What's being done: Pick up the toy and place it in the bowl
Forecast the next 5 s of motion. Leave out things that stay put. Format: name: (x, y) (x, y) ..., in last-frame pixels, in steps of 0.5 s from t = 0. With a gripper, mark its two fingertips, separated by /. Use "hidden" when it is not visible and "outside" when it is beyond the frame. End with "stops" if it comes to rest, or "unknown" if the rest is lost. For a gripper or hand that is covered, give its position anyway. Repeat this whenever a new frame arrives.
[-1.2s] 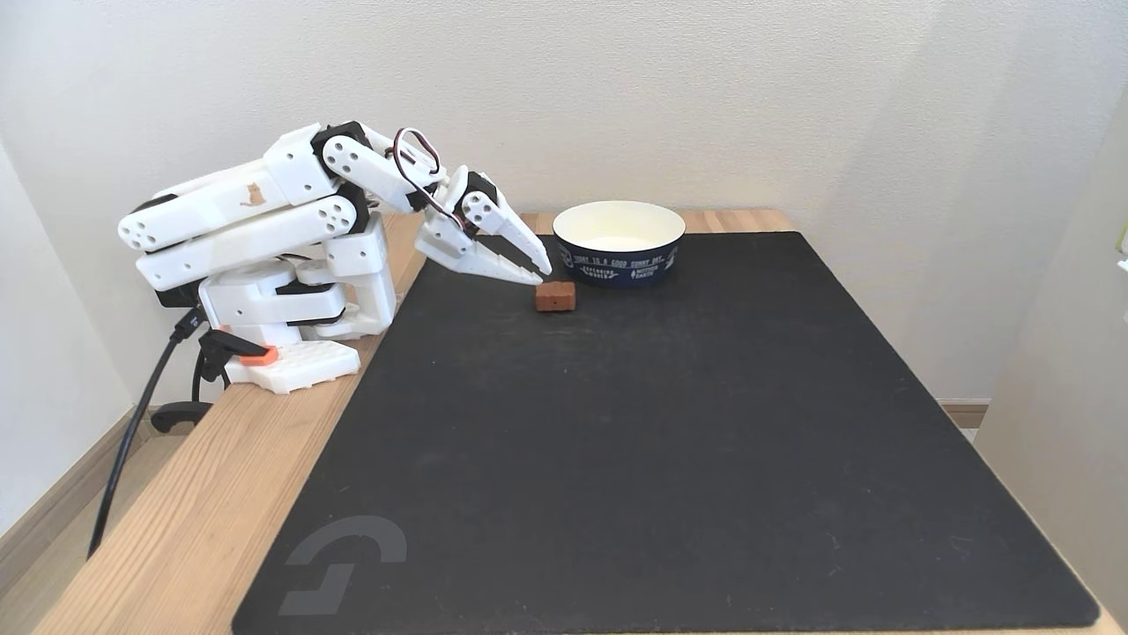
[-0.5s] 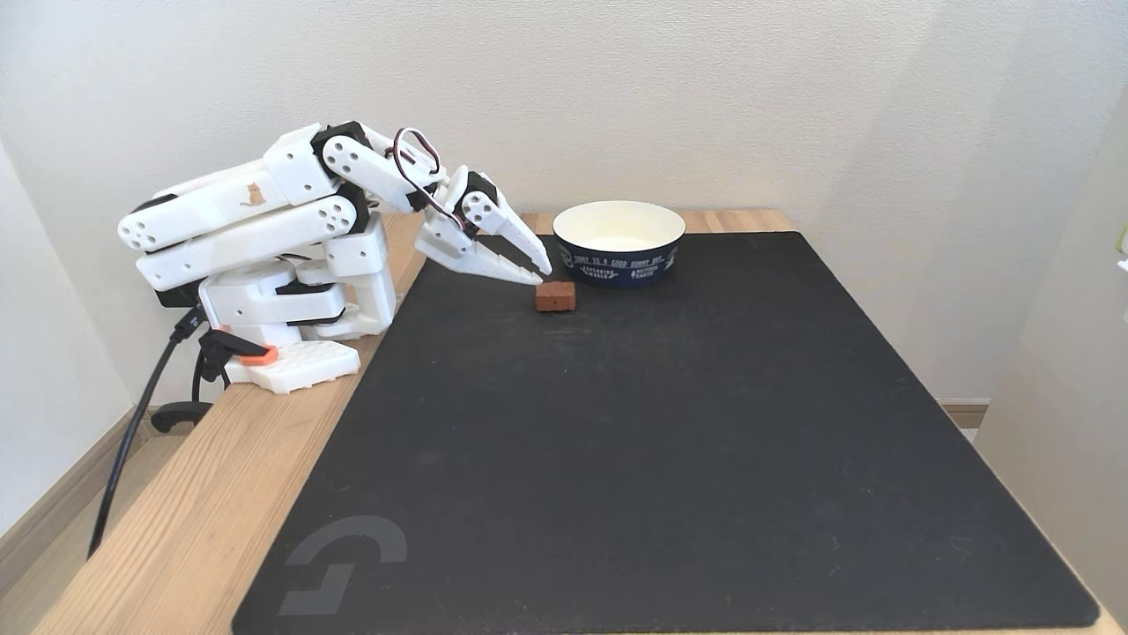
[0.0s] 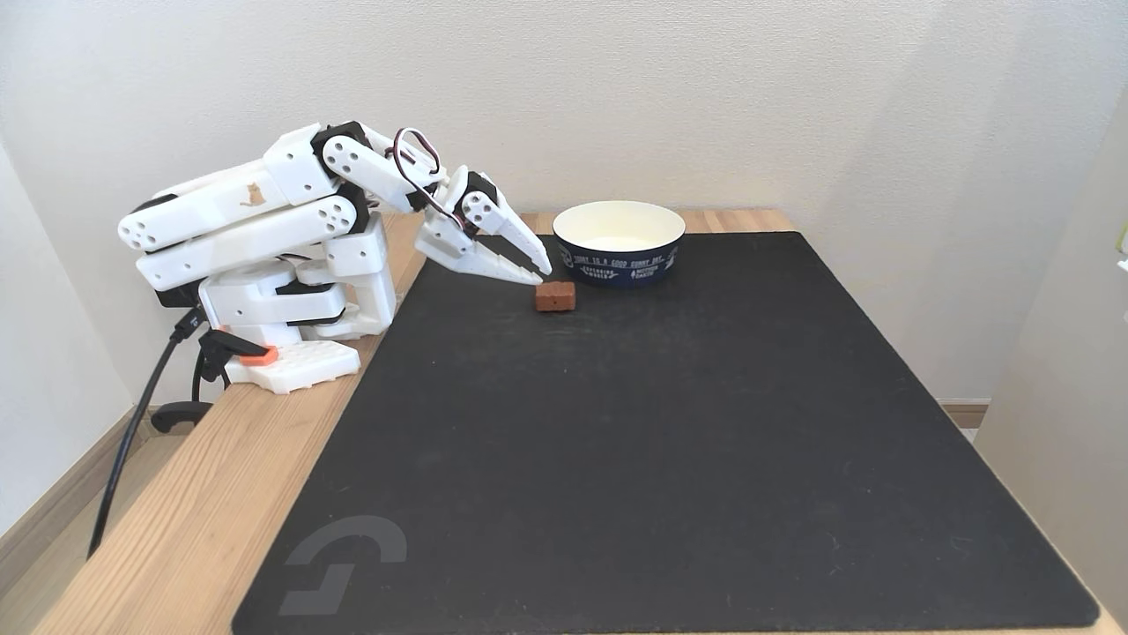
small brown block: (555, 296) (555, 296) (555, 296) (555, 296) (555, 296) (555, 296) (555, 296) (556, 295) (558, 295) (565, 280) (581, 233)
white robot gripper: (541, 282)/(550, 272) (541, 282)/(550, 272) (541, 282)/(550, 272) (537, 287)/(578, 233) (538, 285)/(589, 235) (541, 287)/(581, 248) (543, 292)/(563, 260) (550, 300)/(555, 274) (559, 311)/(559, 287) (566, 296)/(566, 275) (583, 246)/(583, 226)

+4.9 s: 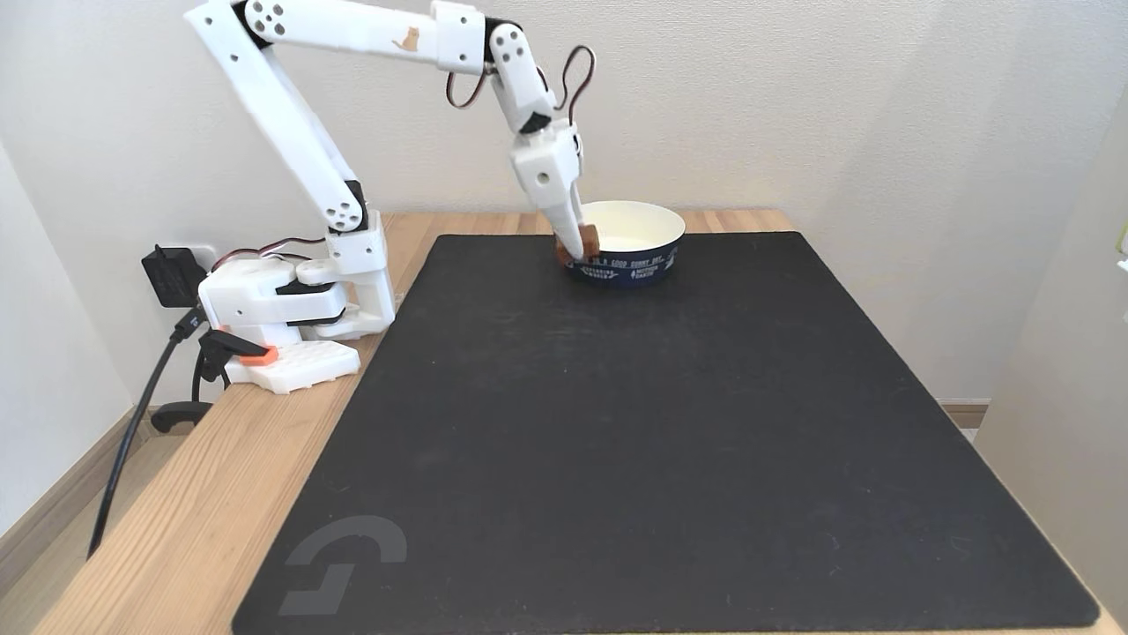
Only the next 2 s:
small brown block: (578, 243) (608, 224) (638, 234) (647, 247) (647, 247)
white robot gripper: (580, 258)/(580, 236) (612, 220)/(615, 187) (634, 194)/(641, 159) (596, 215)/(603, 201) (546, 275)/(555, 263)

